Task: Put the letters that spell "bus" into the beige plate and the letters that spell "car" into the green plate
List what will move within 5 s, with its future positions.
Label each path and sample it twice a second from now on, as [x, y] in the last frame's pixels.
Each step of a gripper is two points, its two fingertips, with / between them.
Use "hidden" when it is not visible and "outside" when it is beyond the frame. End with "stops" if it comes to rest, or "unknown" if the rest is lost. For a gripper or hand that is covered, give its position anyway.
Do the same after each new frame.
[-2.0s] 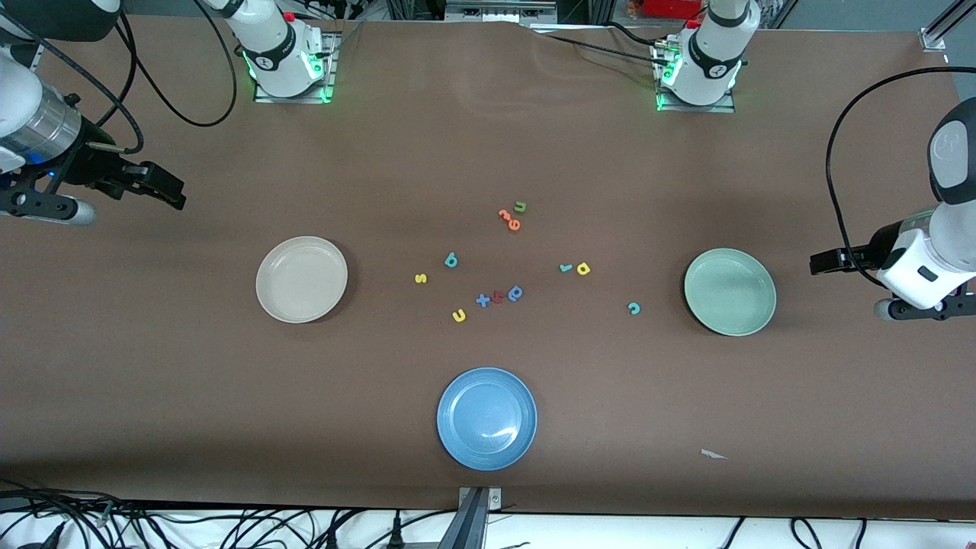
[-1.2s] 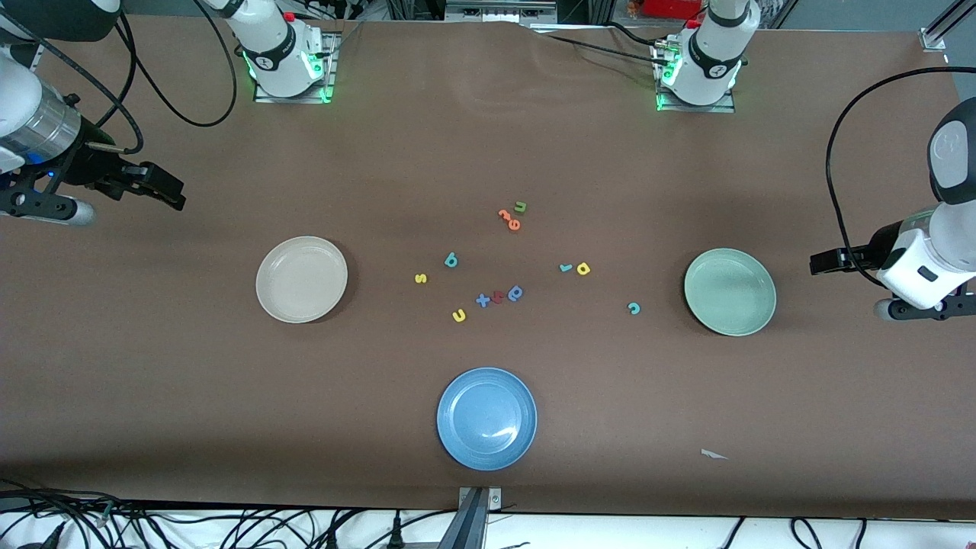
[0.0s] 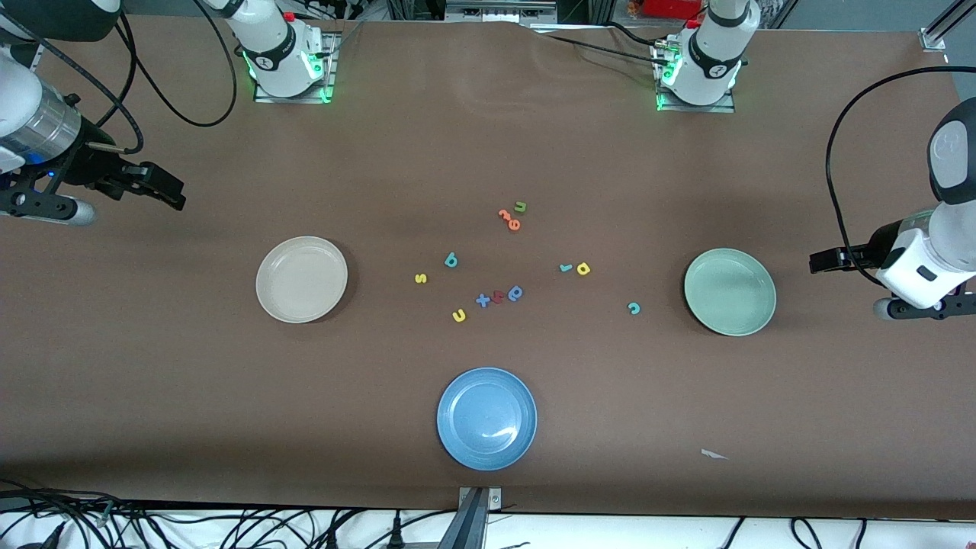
robot's right gripper: [124, 196]/[180, 205] [125, 196]/[181, 204] [124, 195]/[180, 204] [124, 195]/[180, 204] [124, 195]/[180, 204] [125, 193]/[181, 202] [125, 193]/[181, 202] [125, 193]/[181, 202] [128, 193]/[185, 201] [151, 191]/[208, 196] [154, 189]/[212, 194]

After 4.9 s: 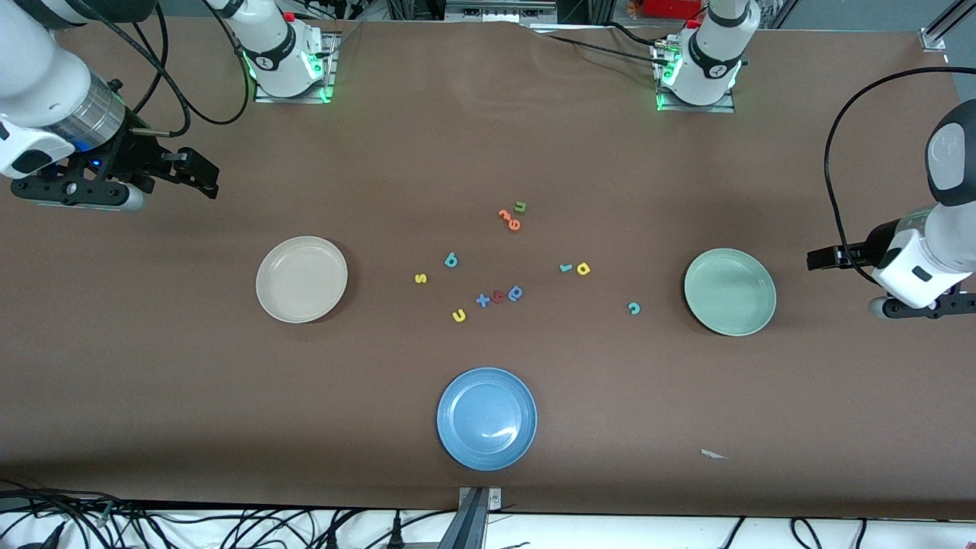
robot's left gripper: [811, 264]/[864, 259] [807, 264]/[861, 260] [778, 266]/[830, 263] [718, 285]/[764, 276] [661, 316]/[700, 297] [631, 326]/[663, 304] [622, 316]/[648, 298] [625, 314]/[645, 301] [628, 312]/[641, 303] [630, 310]/[638, 305] [650, 309]/[658, 304]
robot's right gripper: [155, 189]/[212, 194] [158, 188]/[216, 193] [168, 187]/[226, 191] [215, 199]/[269, 199] [319, 234]/[364, 244] [387, 261]/[416, 269] [397, 269]/[423, 279] [399, 275]/[425, 284] [404, 276]/[427, 285] stops

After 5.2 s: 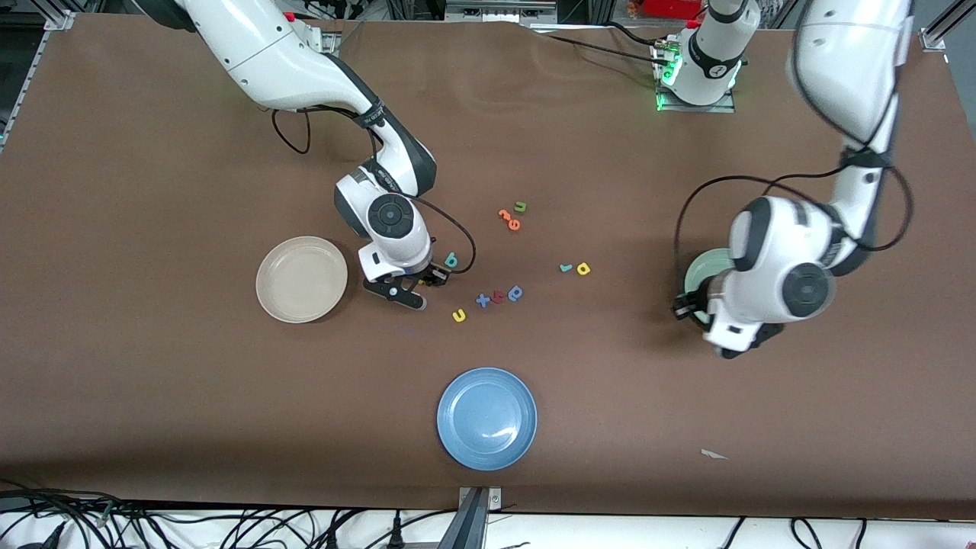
yellow letter a: [583, 268] [583, 268] [583, 268] [583, 268] hidden hidden hidden hidden hidden hidden [675, 272]
robot's left gripper: [679, 301]/[688, 297] [721, 287]/[731, 283] [710, 291]/[738, 280] [634, 292]/[667, 274] [583, 289]/[610, 265] [575, 281]/[597, 259] [577, 277]/[593, 261] [576, 278]/[591, 262] [576, 276]/[587, 264] [584, 280]/[592, 272] [682, 277]/[693, 271]
robot's right gripper: [416, 277]/[429, 282] [406, 274]/[417, 278] [322, 266]/[335, 269] [296, 270]/[318, 272] [328, 269]/[370, 273] [402, 296]/[444, 286] [432, 331]/[459, 318] [440, 330]/[465, 315] [447, 325]/[471, 310] stops

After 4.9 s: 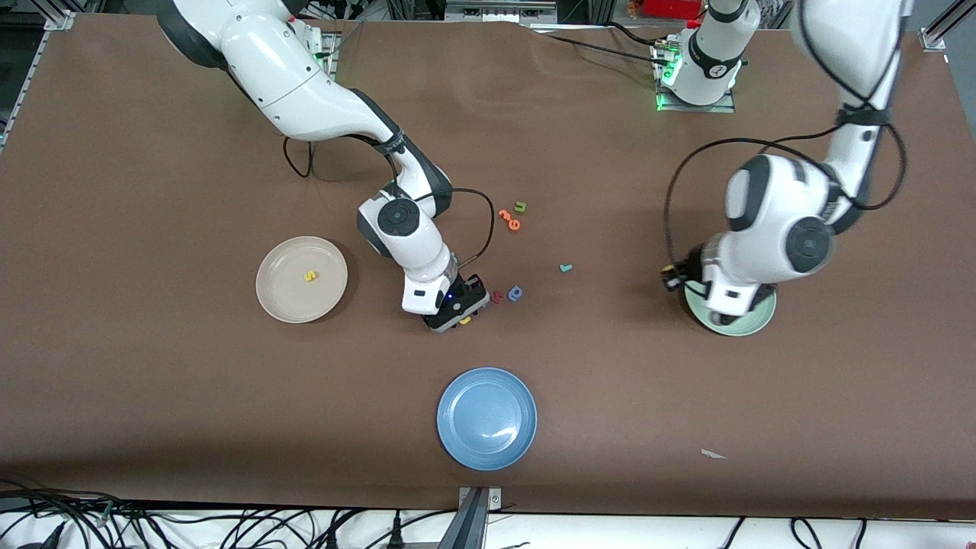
yellow letter u: [464, 319] [465, 319] [468, 320] [468, 320] hidden hidden hidden [276, 284] stops
yellow letter a: [669, 270] [708, 285] hidden hidden [697, 285] stops
robot's left gripper: [668, 276]/[678, 269] [718, 281]/[733, 274] [689, 286]/[725, 269] [599, 278]/[633, 258] [562, 281]/[590, 265] [552, 275]/[579, 260] [550, 270]/[573, 258] [555, 269]/[565, 263] [558, 269]/[564, 265] [570, 282]/[583, 274] [565, 287]/[578, 279]
robot's right gripper: [454, 326]/[474, 313] [459, 324]/[474, 314] [462, 324]/[473, 317] [462, 324]/[473, 317] [432, 334]/[443, 327] [353, 323]/[365, 317] [280, 289]/[299, 283] [314, 272]/[355, 268] [406, 250]/[438, 260] [439, 251]/[462, 263] [442, 256]/[459, 266]

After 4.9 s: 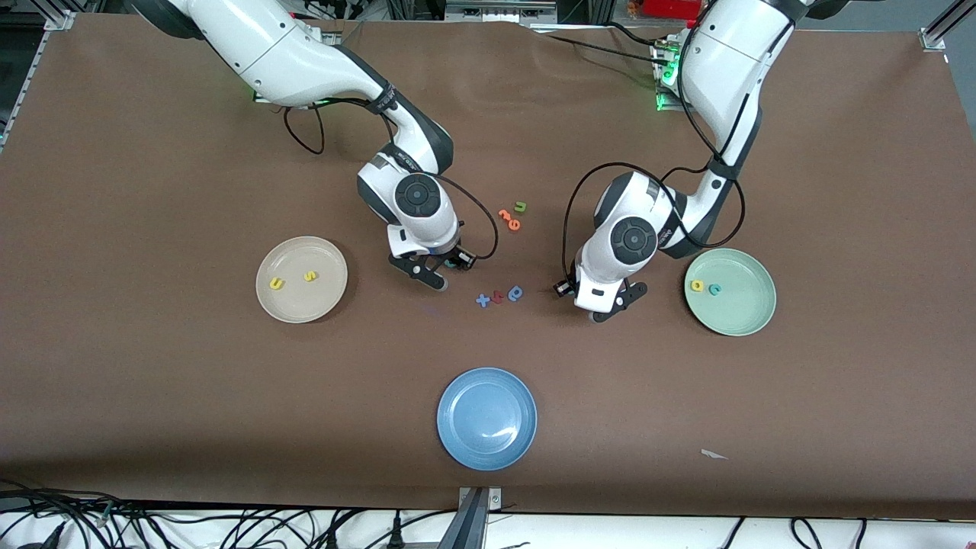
teal letter b: [451, 259] hidden hidden hidden hidden [332, 271] stops
robot's left gripper: [566, 286]/[579, 278] [564, 291]/[578, 281] [562, 293]/[579, 282] [567, 294]/[576, 287] [568, 295]/[577, 289] [630, 299]/[640, 292] [760, 281]/[772, 278] [749, 284]/[774, 278] [762, 301]/[803, 290] [797, 317]/[841, 304] [797, 318]/[840, 304]
robot's right gripper: [442, 255]/[460, 265] [443, 257]/[459, 265] [442, 266]/[452, 271] [379, 277]/[391, 281] [312, 271]/[324, 274] [297, 264]/[335, 272] [267, 258]/[316, 264] [172, 237]/[229, 239] [122, 246]/[180, 252] [80, 206]/[137, 208] [97, 205]/[154, 208]

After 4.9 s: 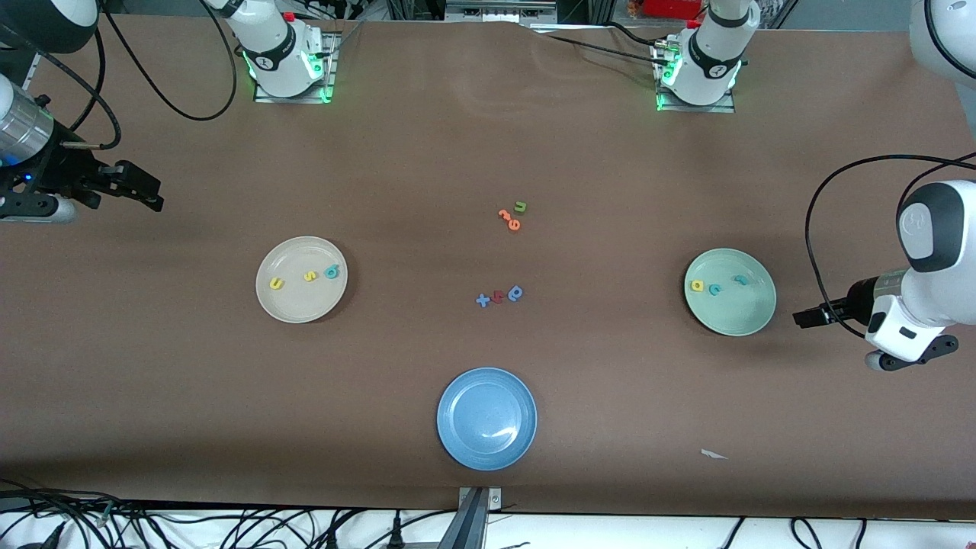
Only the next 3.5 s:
robot's left gripper: [797, 318]/[840, 304] [801, 321]/[845, 308] [824, 320]/[871, 305] [854, 279]/[905, 264] [840, 271]/[894, 257] [830, 247]/[886, 237] stops

